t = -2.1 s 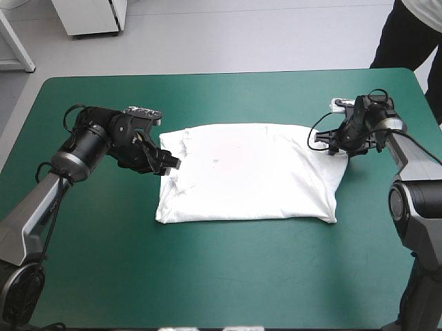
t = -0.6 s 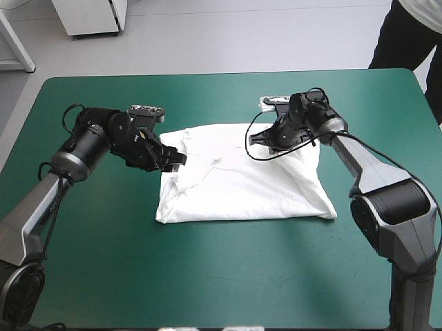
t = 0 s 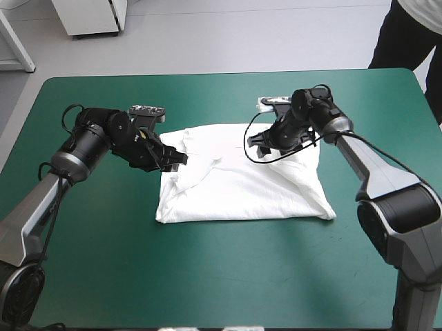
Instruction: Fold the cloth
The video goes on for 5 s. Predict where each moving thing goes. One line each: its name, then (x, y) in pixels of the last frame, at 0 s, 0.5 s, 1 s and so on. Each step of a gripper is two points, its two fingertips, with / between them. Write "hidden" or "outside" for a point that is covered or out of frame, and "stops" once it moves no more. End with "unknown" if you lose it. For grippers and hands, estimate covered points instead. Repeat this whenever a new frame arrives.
white cloth shirt: (244, 173) (244, 173) (244, 173) (244, 173) (244, 173) (244, 173) (244, 173) (243, 169) (243, 166) (243, 157) (243, 148)
left gripper: (180, 164)/(173, 172) (170, 184)/(156, 199) (170, 197)/(160, 208) (169, 210)/(163, 216) (169, 219)/(166, 221) (169, 219)/(166, 221) (169, 217)/(166, 219) (169, 204)/(166, 206) (169, 190)/(166, 193) (175, 169)/(172, 171) (181, 146)/(178, 148)
right gripper: (260, 156)/(283, 154) (316, 170)/(322, 187) (323, 181)/(328, 198) (328, 192)/(333, 209) (329, 201)/(334, 216) (323, 207)/(327, 215) (318, 210)/(321, 214) (321, 201)/(323, 204) (323, 192)/(326, 195) (319, 167)/(322, 171) (314, 143)/(317, 146)

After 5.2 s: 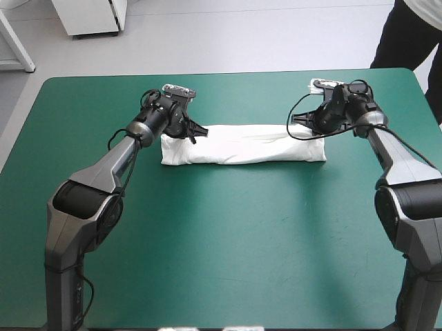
white cloth shirt: (243, 144) (244, 144) (245, 142) (245, 141) (245, 141) (245, 140) (244, 140) (241, 139) (238, 136) (234, 134) (230, 133)
left gripper: (184, 136)/(181, 138) (189, 119)/(177, 124) (231, 128)/(225, 131) (242, 138)/(238, 141) (243, 148)/(239, 150) (243, 148)/(239, 150) (243, 148)/(239, 150) (242, 148)/(238, 150) (240, 146)/(236, 149) (234, 144)/(230, 146) (191, 160)/(187, 162)
right gripper: (312, 131)/(315, 134) (310, 125)/(330, 128) (341, 113)/(365, 118) (333, 121)/(357, 129) (314, 133)/(336, 145) (307, 139)/(326, 147) (305, 144)/(313, 149) (298, 138)/(300, 142) (287, 124)/(289, 128) (277, 112)/(279, 116) (268, 109)/(270, 113)

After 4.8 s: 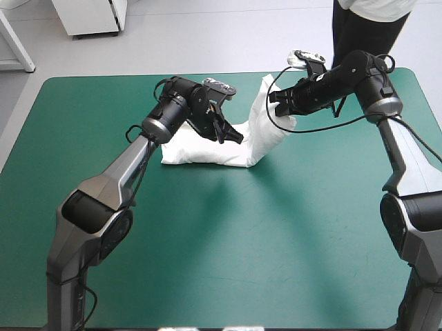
white cloth shirt: (233, 134) (226, 133) (209, 139) (206, 142) (204, 144) (204, 144) (204, 144) (204, 144) (209, 142) (244, 131) (307, 119)
left gripper: (220, 139)/(216, 141) (162, 182)/(158, 185) (150, 208)/(146, 212) (153, 210)/(149, 213) (155, 211)/(151, 214) (156, 209)/(152, 213) stops
right gripper: (275, 112)/(278, 115) (258, 108)/(260, 111) (203, 123)/(206, 126) (189, 129)/(196, 132) (189, 133)/(201, 135) (225, 130)/(242, 129) (241, 132)/(258, 133) (232, 148)/(246, 151) (238, 146)/(242, 149) (274, 136)/(278, 139) (337, 129)/(340, 131)

